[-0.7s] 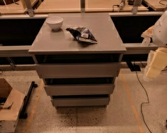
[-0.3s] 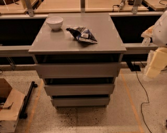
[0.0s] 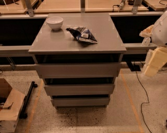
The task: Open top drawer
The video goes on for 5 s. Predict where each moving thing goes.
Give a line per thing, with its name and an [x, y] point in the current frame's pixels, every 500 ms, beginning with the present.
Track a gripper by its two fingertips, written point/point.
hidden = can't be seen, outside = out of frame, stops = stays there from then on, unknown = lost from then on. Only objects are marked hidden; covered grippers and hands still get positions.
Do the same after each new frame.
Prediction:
robot gripper with yellow fingers: [140, 35]/[144, 77] [139, 37]/[140, 76] [132, 44]/[132, 82] [123, 52]/[124, 89] [118, 56]/[118, 90] [115, 64]/[114, 96] [112, 62]/[110, 92] [112, 56]/[109, 83] [110, 54]/[109, 81] [109, 56]/[107, 83] [107, 57]/[104, 82]

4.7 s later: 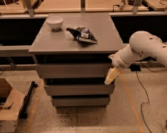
grey top drawer: [78, 66] [78, 66] [78, 66] [78, 66] [78, 66] [78, 68] [78, 70] [78, 73] [78, 74] [78, 80] [78, 82]
robot gripper with yellow fingers: [109, 57]/[106, 83] [107, 57]/[103, 82] [105, 58]/[100, 80] [104, 58]/[97, 79] [103, 58]/[97, 79] [105, 61]/[99, 85] [105, 65]/[101, 89] [104, 68]/[101, 92] [104, 69]/[102, 93] [106, 78]/[103, 102] [107, 81]/[103, 106]

